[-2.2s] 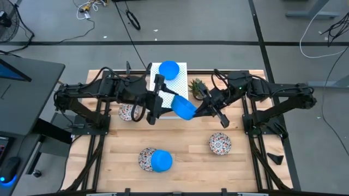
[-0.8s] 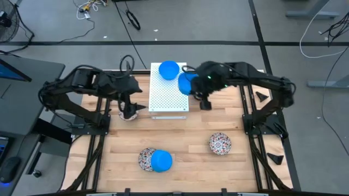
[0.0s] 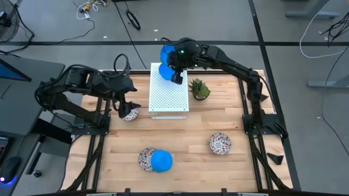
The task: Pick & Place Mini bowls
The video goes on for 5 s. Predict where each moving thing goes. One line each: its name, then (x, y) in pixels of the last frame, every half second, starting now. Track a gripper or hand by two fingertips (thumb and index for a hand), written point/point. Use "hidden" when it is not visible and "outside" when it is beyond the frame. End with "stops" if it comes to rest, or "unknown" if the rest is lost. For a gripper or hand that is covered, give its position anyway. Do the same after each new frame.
blue plastic bowl: (171, 56) (170, 62) (169, 68) stops
robot's left gripper: (137, 91)/(141, 106) (137, 91)/(141, 106) (137, 91)/(141, 106) (137, 91)/(141, 106) (137, 91)/(141, 106) (137, 94)/(141, 107) (130, 105)/(138, 113) (123, 117)/(135, 119) (132, 132)/(146, 132) (135, 147)/(149, 149) (135, 151)/(149, 152)
robot's right gripper: (169, 65)/(169, 65) (168, 71)/(168, 71) (167, 76)/(167, 76) (166, 78)/(167, 75) (167, 76)/(169, 69) (176, 86)/(178, 79) (179, 97)/(180, 88) (183, 101)/(183, 92) (197, 108)/(196, 98) (200, 115)/(198, 105) (201, 116)/(198, 106)

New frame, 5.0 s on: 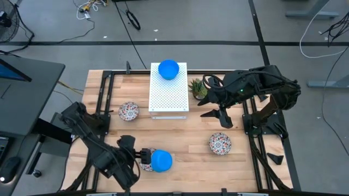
blue plastic bowl: (161, 161) (161, 161) (161, 161) (161, 161) (162, 158) (164, 149) (166, 139) (164, 129) (160, 117) (161, 109) (164, 107)
robot's left gripper: (135, 151)/(149, 152) (142, 156)/(155, 156) (151, 160)/(162, 159) (152, 161)/(162, 161) (156, 162)/(163, 162) (160, 161)/(167, 161) (161, 143)/(166, 147) (156, 124)/(157, 131) (151, 110)/(149, 121) (152, 99)/(152, 111) (153, 98)/(153, 110)
robot's right gripper: (201, 116)/(198, 106) (201, 116)/(199, 106) (202, 117)/(199, 106) (201, 114)/(199, 104) (201, 114)/(199, 103) (201, 114)/(199, 104) (200, 113)/(198, 103) (196, 110)/(196, 100) (179, 112)/(179, 103) (175, 117)/(171, 108) (173, 115)/(172, 114)

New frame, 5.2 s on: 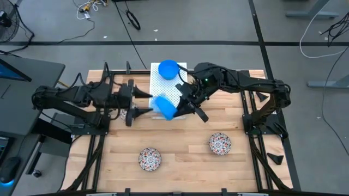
blue plastic bowl: (165, 107) (168, 101) (174, 92) (179, 83) (175, 68) (167, 63) (168, 62) (167, 65) (168, 68) stops
robot's left gripper: (153, 96)/(153, 108) (149, 95)/(148, 105) (144, 96)/(141, 99) (143, 99)/(143, 103) (142, 100)/(143, 104) (141, 99)/(143, 104) (141, 99)/(143, 104) (140, 102)/(143, 107) (140, 104)/(142, 109) (140, 106)/(141, 111) (140, 106)/(141, 112)
robot's right gripper: (173, 116)/(173, 115) (174, 111)/(174, 111) (176, 102)/(176, 102) (180, 96)/(180, 96) (177, 78)/(177, 78) (173, 73)/(173, 73) (176, 69)/(176, 69) (174, 73)/(174, 73) (176, 75)/(175, 73) (176, 75)/(174, 70) (171, 68)/(172, 62)

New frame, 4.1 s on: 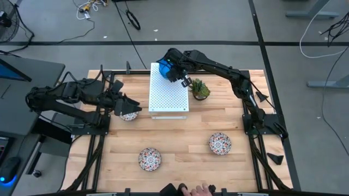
human hand: (182, 195)/(183, 188) (184, 194)/(186, 186) (185, 194)/(190, 185) (185, 194)/(191, 184) (184, 194)/(189, 184) outside outside outside outside outside outside
robot's left gripper: (140, 104)/(142, 109) (140, 106)/(141, 111) (140, 106)/(141, 112) (139, 106)/(142, 111) (139, 106)/(142, 111) (139, 106)/(142, 111) (135, 108)/(139, 114) (123, 108)/(132, 116) (125, 107)/(132, 119) (126, 112)/(133, 123) (128, 114)/(134, 124)
robot's right gripper: (176, 75)/(175, 72) (176, 75)/(174, 69) (172, 68)/(173, 62) (174, 73)/(174, 67) (172, 69)/(173, 63) (180, 68)/(182, 62) (198, 94)/(200, 88) (199, 106)/(200, 99) stops

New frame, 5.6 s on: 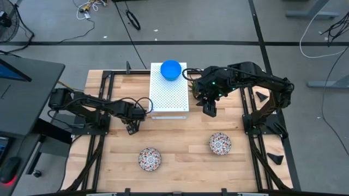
patterned ceramic bowl: hidden hidden hidden hidden hidden hidden hidden (143, 93) (152, 91) (162, 90) (168, 91)
robot's left gripper: (129, 118)/(132, 125) (128, 120)/(128, 122) (130, 120)/(131, 120) (129, 116)/(129, 116) (124, 119)/(124, 119) (125, 118)/(125, 118) (127, 107)/(127, 108) (137, 100)/(137, 101) (147, 100)/(147, 100) (157, 96)/(157, 96) (160, 96)/(159, 96)
robot's right gripper: (197, 105)/(198, 99) (197, 105)/(198, 99) (197, 105)/(198, 99) (197, 105)/(198, 99) (197, 105)/(197, 99) (199, 106)/(199, 99) (203, 101)/(204, 95) (204, 99)/(204, 92) stops

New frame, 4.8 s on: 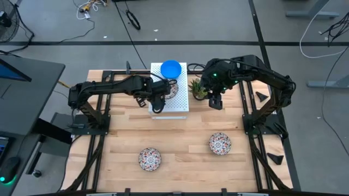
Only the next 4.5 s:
robot's left gripper: (159, 94)/(159, 94) (160, 96)/(160, 97) (161, 96)/(161, 97) (161, 99)/(160, 99) (161, 98)/(159, 101) (162, 96)/(157, 101) (159, 96)/(155, 104) (149, 107)/(150, 117) (140, 125)/(145, 133) (137, 129)/(144, 135)

